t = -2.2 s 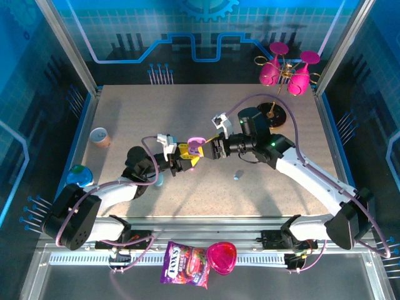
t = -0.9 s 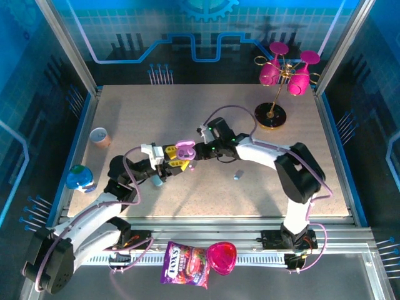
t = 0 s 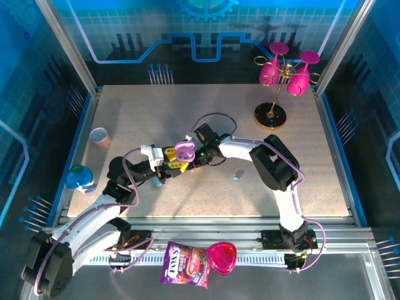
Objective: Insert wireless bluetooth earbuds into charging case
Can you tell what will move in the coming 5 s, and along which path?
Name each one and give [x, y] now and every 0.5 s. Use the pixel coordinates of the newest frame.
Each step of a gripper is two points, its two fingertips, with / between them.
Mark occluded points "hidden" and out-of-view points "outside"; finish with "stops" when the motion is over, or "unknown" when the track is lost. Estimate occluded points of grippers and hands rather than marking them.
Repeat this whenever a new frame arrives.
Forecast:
purple earbud: [192, 169] hidden [193, 179] [193, 179] [193, 180] [193, 180] hidden hidden hidden hidden hidden
robot's right gripper: [182, 165]/[189, 163] [189, 172]/[195, 170] [191, 171]/[198, 169] [189, 170]/[194, 168] [188, 173]/[193, 171] [189, 175]/[193, 173] [192, 175]/[194, 174] [205, 158]/[207, 157] [206, 146]/[208, 145] [190, 143]/[193, 142] [186, 148]/[188, 146]

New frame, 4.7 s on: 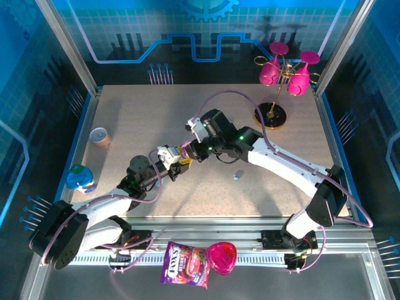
purple earbud charging case: [189, 150] [189, 151] [189, 151] [190, 151] [192, 153] [196, 156] [196, 152] [196, 148] [197, 147] [201, 145] [206, 140]
robot's left gripper: [188, 150]/[192, 156] [188, 151]/[192, 157] [188, 151]/[192, 157] [188, 151]/[193, 157] [192, 154]/[196, 160] [196, 154]/[199, 162] [195, 148]/[199, 156] [195, 145]/[199, 153] [194, 144]/[198, 152] [190, 140]/[199, 160] [181, 148]/[194, 168]
robot's right gripper: [187, 147]/[189, 146] [185, 148]/[187, 146] [185, 148]/[188, 146] [181, 150]/[189, 144] [192, 138]/[206, 130] [199, 138]/[213, 134] [201, 144]/[210, 143] [200, 146]/[201, 148] [200, 145]/[200, 147] [207, 142]/[207, 144] [208, 136]/[210, 137]

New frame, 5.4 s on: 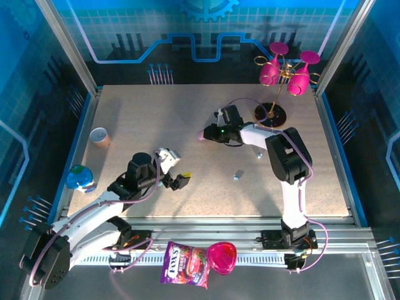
blue earbud charging case: [158, 180] [158, 180] [158, 180] [158, 180] hidden hidden [193, 156] [204, 159] [206, 159] [208, 156] [210, 148]
robot's left gripper: [177, 154]/[191, 172] [156, 154]/[176, 164] [145, 155]/[168, 156] [146, 173]/[165, 172] [153, 180]/[165, 180] [159, 179]/[167, 179] [190, 157]/[196, 163] [203, 158]/[206, 166] [204, 158]/[207, 166] [203, 148]/[212, 167] [200, 145]/[211, 164]
robot's right gripper: [205, 133]/[209, 134] [206, 131]/[219, 131] [211, 133]/[229, 128] [225, 138]/[242, 134] [219, 139]/[234, 134] [219, 139]/[233, 136] [217, 136]/[227, 137] [207, 153]/[214, 155] [206, 154]/[210, 156] [209, 152]/[211, 153] [215, 139]/[215, 141]

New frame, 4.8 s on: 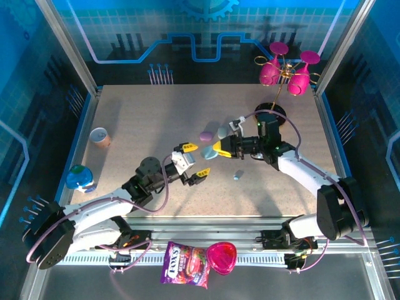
blue earbud charging case: [210, 152] [209, 141] [208, 142] [208, 143] [208, 143] [208, 144] [206, 146] [203, 148] [203, 152] stops
robot's left gripper: [199, 147]/[210, 167] [201, 141]/[211, 157] [203, 139]/[211, 151] [206, 141]/[211, 151] [207, 142]/[212, 150] [208, 141]/[213, 151] [210, 145]/[213, 153] [202, 147]/[205, 154] [205, 154]/[206, 161] [204, 154]/[205, 161] [205, 157]/[205, 165]
robot's right gripper: [215, 146]/[215, 147] [216, 135]/[215, 137] [215, 137]/[214, 139] [215, 138]/[214, 140] [215, 138]/[214, 140] [215, 139]/[214, 141] [218, 133]/[213, 141] [217, 134]/[219, 133] [205, 158]/[209, 145] [208, 152]/[214, 142] [209, 146]/[216, 138]

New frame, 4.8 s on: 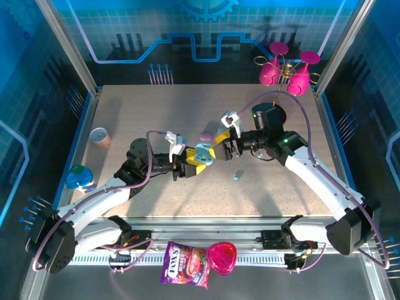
blue earbud charging case: [204, 154] [201, 155] [199, 155] [198, 156] [199, 156] [198, 157] [197, 158] stops
blue earbud: [236, 178] [236, 178] [236, 178] [236, 178] [236, 178] [236, 178] [236, 178] [234, 180] [233, 184] hidden [227, 189]
robot's left gripper: [205, 157]/[205, 164] [205, 156]/[205, 164] [200, 157]/[202, 165] [199, 156]/[201, 164] [199, 156]/[201, 165] [198, 157]/[200, 166] stops
robot's right gripper: [210, 146]/[216, 138] [210, 148]/[215, 139] [233, 137]/[243, 134] [239, 159]/[250, 160] [252, 152]/[263, 155] [239, 154]/[249, 155] [227, 168]/[237, 167] [224, 176]/[233, 173] [220, 182]/[231, 178] [225, 180]/[237, 176] [223, 187]/[233, 184]

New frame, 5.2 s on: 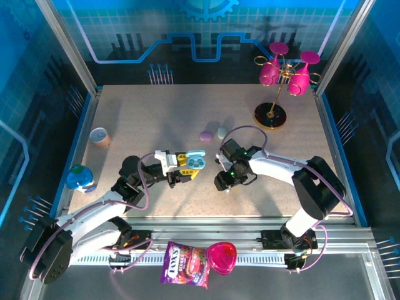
blue earbud charging case: [196, 159] [196, 160] [197, 159] [196, 160] [197, 160] [197, 160] [198, 160] [200, 158] [206, 154] [212, 153] [216, 151]
robot's left gripper: [197, 159]/[198, 168] [197, 160]/[199, 168] [198, 160]/[200, 168] [197, 160]/[198, 169] [198, 160]/[200, 169] [197, 160]/[199, 169] [198, 160]/[200, 169] [200, 159]/[202, 167] [208, 155]/[210, 162] [216, 152]/[219, 159] [217, 152]/[220, 159]
robot's right gripper: [219, 184]/[229, 180] [219, 187]/[228, 183] [222, 191]/[232, 188] [220, 188]/[228, 185] [221, 190]/[227, 189] [223, 190]/[226, 189] [233, 174]/[236, 173] [250, 158]/[253, 158] [235, 151]/[238, 151] [213, 149]/[216, 149] [213, 148]/[215, 147]

